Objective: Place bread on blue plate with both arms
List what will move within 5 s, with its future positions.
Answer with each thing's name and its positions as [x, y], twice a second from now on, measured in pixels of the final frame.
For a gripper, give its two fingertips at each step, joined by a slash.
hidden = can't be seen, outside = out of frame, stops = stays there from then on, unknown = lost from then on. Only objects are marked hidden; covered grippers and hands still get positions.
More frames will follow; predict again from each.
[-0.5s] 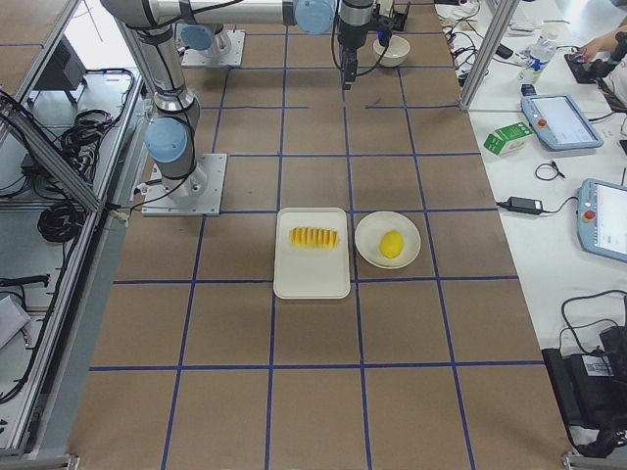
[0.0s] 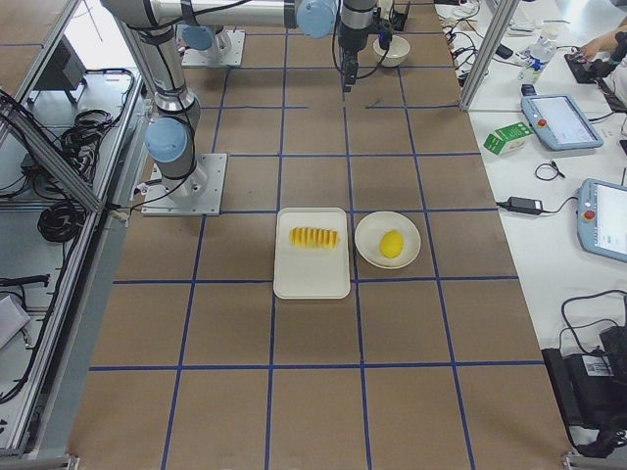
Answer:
ridged yellow bread: [315, 237] [315, 237] [315, 237] [315, 237] [315, 237] [315, 237] [315, 237] [315, 237] [318, 233] [324, 222] [331, 212]
blue plate: hidden hidden hidden hidden hidden [346, 5] [346, 3] [346, 2] [347, 13] [350, 39] [353, 66]
right gripper: [347, 92]/[347, 87] [348, 91]/[348, 86] [349, 90]/[349, 85] [353, 113]/[354, 107] [346, 156]/[348, 150] [329, 210]/[331, 204] [324, 225]/[326, 217] [319, 241]/[320, 231] [319, 244]/[321, 234] [328, 231]/[330, 222] [337, 218]/[338, 210]

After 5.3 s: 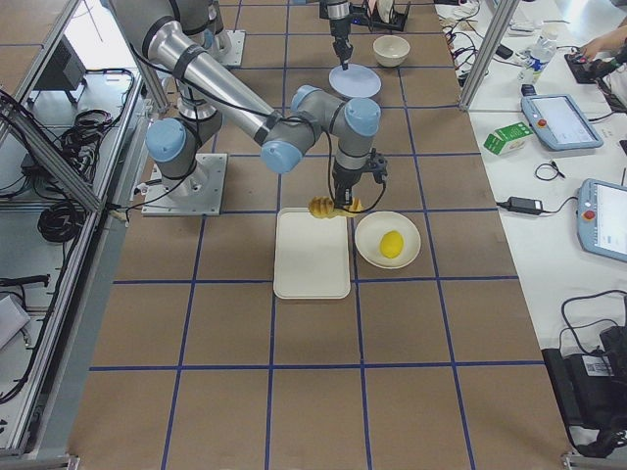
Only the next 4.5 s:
ridged yellow bread: [335, 207] [341, 178] [346, 150] [352, 122] [346, 107] [342, 95] [343, 97] stops
blue plate: [355, 80] [351, 88] [348, 95] [345, 102] stops
right gripper: [342, 211]/[343, 204] [347, 182]/[348, 175] [352, 153]/[353, 146] [356, 124]/[357, 118] [351, 109]/[351, 104] [347, 97]/[347, 92] [352, 96]/[352, 91] [358, 95]/[358, 90] [359, 93]/[359, 88] [355, 89]/[355, 84]

